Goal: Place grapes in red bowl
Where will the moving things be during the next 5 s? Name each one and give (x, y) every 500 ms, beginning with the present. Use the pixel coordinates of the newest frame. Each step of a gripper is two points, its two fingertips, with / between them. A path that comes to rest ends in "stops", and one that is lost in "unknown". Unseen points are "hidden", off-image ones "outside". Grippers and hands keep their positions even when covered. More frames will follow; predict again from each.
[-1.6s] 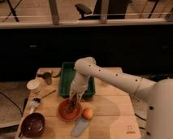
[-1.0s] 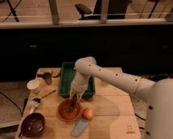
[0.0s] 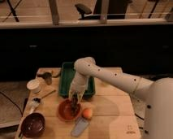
dark grapes: (74, 105) (73, 108) (71, 110) stops
robot gripper: (70, 101)/(79, 103) (66, 97)/(82, 103) (63, 95)/(85, 102) stops

